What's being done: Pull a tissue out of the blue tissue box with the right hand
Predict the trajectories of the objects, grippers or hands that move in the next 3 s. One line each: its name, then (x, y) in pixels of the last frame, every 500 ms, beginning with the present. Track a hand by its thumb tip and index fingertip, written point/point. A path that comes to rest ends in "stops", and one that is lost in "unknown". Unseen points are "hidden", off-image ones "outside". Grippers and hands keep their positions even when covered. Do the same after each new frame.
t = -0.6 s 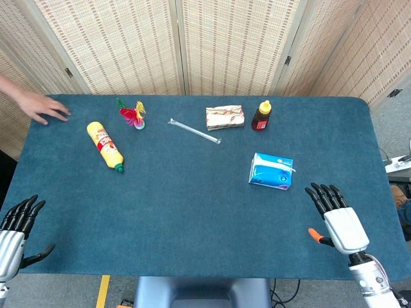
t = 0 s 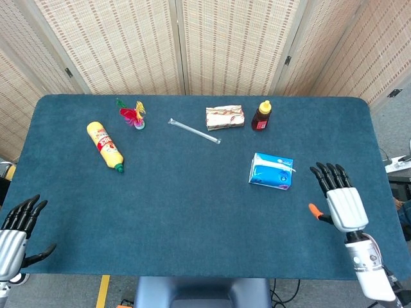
white tissue: (272, 166) (272, 166) (272, 166) (269, 167) (268, 192) (277, 222) (275, 227)
right robot hand: (310, 205)/(311, 168) (292, 182)/(290, 159) (283, 173)/(284, 165) (281, 173)/(281, 165) (283, 199)/(282, 189) (300, 226)/(299, 204) (304, 230)/(304, 189)

